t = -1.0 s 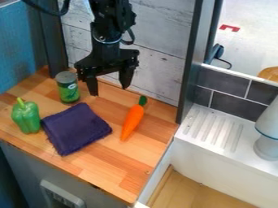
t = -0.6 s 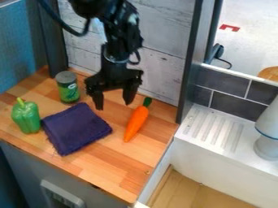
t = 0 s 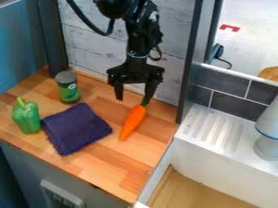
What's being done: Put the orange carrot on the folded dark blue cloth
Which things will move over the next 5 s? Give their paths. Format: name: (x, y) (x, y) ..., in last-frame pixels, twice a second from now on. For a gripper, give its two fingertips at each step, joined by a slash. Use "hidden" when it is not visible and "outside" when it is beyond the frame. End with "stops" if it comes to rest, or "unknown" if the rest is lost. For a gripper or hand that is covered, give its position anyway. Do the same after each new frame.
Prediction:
orange carrot: (134, 119) (136, 119) (136, 120) (136, 119) (145, 120) (142, 120) (117, 111) (92, 103) (68, 95) (75, 104) (83, 113)
black robot gripper: (119, 100)/(146, 103) (125, 106)/(155, 107) (128, 111)/(156, 113) (129, 114)/(157, 116) (132, 118)/(159, 120) (130, 119)/(152, 120) (105, 113)/(126, 111) (81, 107)/(101, 102) (56, 100)/(76, 93) (62, 109)/(82, 101) (67, 118)/(88, 108)

